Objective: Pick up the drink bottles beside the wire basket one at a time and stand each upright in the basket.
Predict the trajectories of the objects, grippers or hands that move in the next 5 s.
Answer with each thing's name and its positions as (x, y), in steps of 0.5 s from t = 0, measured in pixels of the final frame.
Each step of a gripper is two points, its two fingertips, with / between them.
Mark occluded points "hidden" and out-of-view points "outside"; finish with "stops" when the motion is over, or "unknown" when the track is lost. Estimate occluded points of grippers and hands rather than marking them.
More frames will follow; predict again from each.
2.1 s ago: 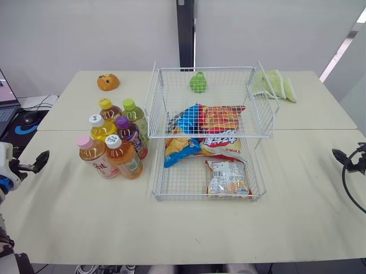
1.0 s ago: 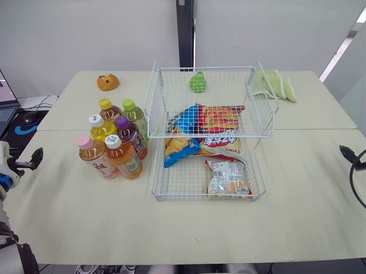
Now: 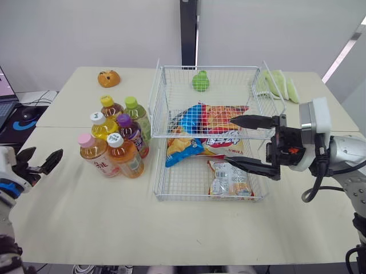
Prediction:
pink-capped peach drink bottle: (99, 158) (102, 155) (102, 154) (99, 153) (95, 152) (56, 104) (98, 51) (191, 33) (245, 50) (248, 64) (244, 65)
left gripper: (36, 147)/(63, 149) (43, 143)/(73, 150) (61, 137)/(89, 145) (68, 133)/(91, 139) (74, 130)/(94, 134) (24, 65)/(46, 73) (23, 11)/(43, 21) outside (256, 9)/(264, 18) (232, 30)/(243, 46) (154, 48)/(173, 62)
right gripper: (229, 120)/(224, 158) (218, 112)/(213, 151) (213, 109)/(209, 147) (212, 107)/(208, 147) (210, 105)/(206, 146) (208, 106)/(204, 146) (223, 91)/(210, 127) (253, 82)/(230, 113) (270, 86)/(240, 112) (262, 87)/(233, 113) (237, 89)/(216, 119)

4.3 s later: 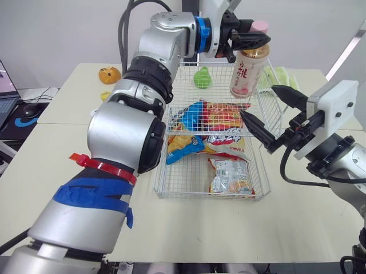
pink-capped peach drink bottle: (250, 63) (246, 64) (242, 65) (241, 67) (243, 69) (242, 68) (242, 68) (242, 68) (246, 68) (247, 67) (244, 66)
white-capped yellow drink bottle: hidden hidden hidden (107, 132) (112, 131) (110, 132) (108, 131) (106, 131) (89, 70) (117, 21) (201, 37)
left gripper: (263, 23)/(271, 39) (185, 41)/(201, 56) (107, 59)/(130, 73) (60, 81)/(89, 92) (62, 108)/(92, 115) (84, 107)/(111, 113) (94, 108)/(110, 112) (93, 109)/(106, 113) outside outside outside
right gripper: (272, 87)/(240, 111) (247, 89)/(223, 117) (222, 90)/(206, 123) (203, 92)/(194, 128) (194, 93)/(188, 131) (200, 91)/(191, 129) (204, 91)/(194, 128) (205, 92)/(194, 129) (209, 91)/(197, 126) (223, 88)/(207, 120) (246, 84)/(221, 113)

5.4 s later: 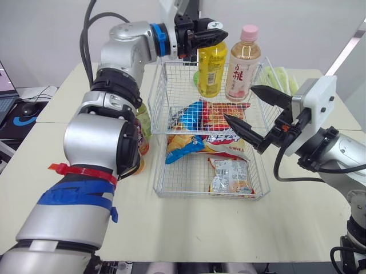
yellow-capped iced tea bottle: hidden hidden hidden hidden (121, 113) (117, 114) (114, 113) (108, 105) (80, 68) (122, 40) (173, 27)
left gripper: (218, 22)/(228, 34) (225, 22)/(238, 35) (156, 70)/(175, 78) (87, 118)/(113, 121) (42, 145)/(72, 145) (86, 96)/(112, 100) (99, 90)/(121, 94) (102, 79)/(114, 82) (72, 25)/(85, 32) outside outside
right gripper: (250, 87)/(224, 115) (248, 90)/(222, 118) (228, 88)/(207, 119) (208, 87)/(193, 119) (194, 85)/(183, 119) (204, 83)/(189, 116) (211, 81)/(194, 114) (215, 82)/(197, 115) (215, 82)/(197, 115) (222, 81)/(202, 112) (231, 79)/(206, 109)

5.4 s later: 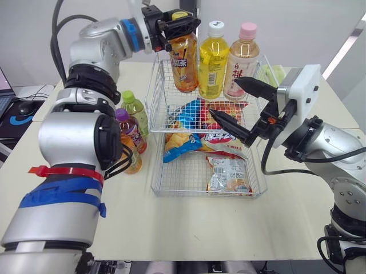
pink-capped peach drink bottle: (241, 64) (237, 64) (233, 65) (238, 67) (242, 70) (239, 70) (239, 69) (240, 69) (244, 68) stops
white-capped yellow drink bottle: (213, 62) (209, 63) (205, 64) (210, 67) (215, 69) (213, 69) (212, 68) (212, 68) (216, 67) stops
yellow-capped iced tea bottle: (184, 55) (180, 59) (176, 63) (183, 65) (188, 67) (186, 67) stops
white-capped orange tea bottle: (123, 152) (120, 153) (117, 154) (123, 152) (128, 151) (126, 152) (125, 152) (125, 152) (101, 126) (147, 104) (193, 81)
left gripper: (190, 12)/(201, 21) (132, 22)/(150, 32) (73, 33)/(99, 42) (41, 104)/(72, 109) (42, 155)/(75, 159) (90, 136)/(117, 145) (112, 128)/(132, 136) (117, 127)/(129, 132) (89, 94)/(102, 101) (146, 65)/(156, 76) (204, 36)/(210, 51)
right gripper: (234, 80)/(209, 110) (226, 81)/(204, 113) (217, 83)/(200, 116) (198, 92)/(190, 129) (190, 95)/(188, 134) (196, 95)/(190, 133) (199, 93)/(191, 132) (200, 92)/(192, 130) (202, 93)/(193, 130) (224, 94)/(208, 128) (245, 96)/(224, 127)

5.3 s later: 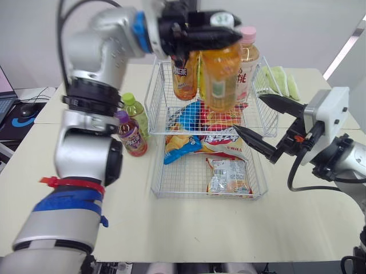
white-capped orange tea bottle: (221, 67) (242, 84) (247, 88) (244, 87) (249, 87) (249, 87) (246, 88) (246, 88) (246, 88) (250, 87) (249, 86)
purple-capped iced tea bottle: (132, 134) hidden hidden (132, 134) (136, 132) (137, 132) (136, 133) (131, 130) (125, 127) (105, 63) (152, 64)
left gripper: (239, 19)/(242, 37) (262, 44)/(265, 60) (268, 31)/(276, 60) (195, 32)/(209, 57) (93, 79)/(117, 91) (88, 144)/(112, 152) (117, 106)/(141, 115) (116, 103)/(135, 110) (116, 100)/(129, 104) (90, 14)/(105, 15) (153, 18)/(162, 25)
right gripper: (259, 96)/(233, 126) (272, 104)/(243, 131) (278, 104)/(248, 131) (251, 93)/(227, 126) (216, 104)/(203, 141) (213, 104)/(201, 140) (215, 103)/(202, 139) (217, 102)/(203, 137) (220, 100)/(205, 134) (219, 99)/(205, 133) (235, 98)/(216, 130)

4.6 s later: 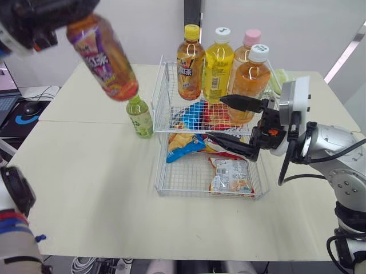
purple-capped iced tea bottle: (101, 53) (160, 66) (212, 78) (215, 83) stops
green tea bottle: (140, 115) (139, 115) (139, 115) (139, 115) (137, 116) (142, 115) (143, 115) (140, 115) (140, 115) (134, 111) (118, 98)
left gripper: (86, 0)/(101, 0) (163, 21)/(171, 29) (231, 39)/(233, 56) (232, 38)/(237, 66) (157, 3)/(174, 25) (91, 123)/(116, 130) (98, 113)/(123, 119) (124, 96)/(147, 104) (126, 90)/(146, 96) (124, 86)/(137, 90) (109, 68)/(121, 77)
right gripper: (219, 99)/(205, 133) (237, 98)/(217, 129) (253, 97)/(228, 126) (254, 100)/(227, 129) (235, 97)/(214, 129) (201, 91)/(189, 128) (199, 91)/(188, 128) (209, 87)/(193, 123) (213, 88)/(195, 123) (214, 88)/(196, 124) (213, 91)/(196, 126)

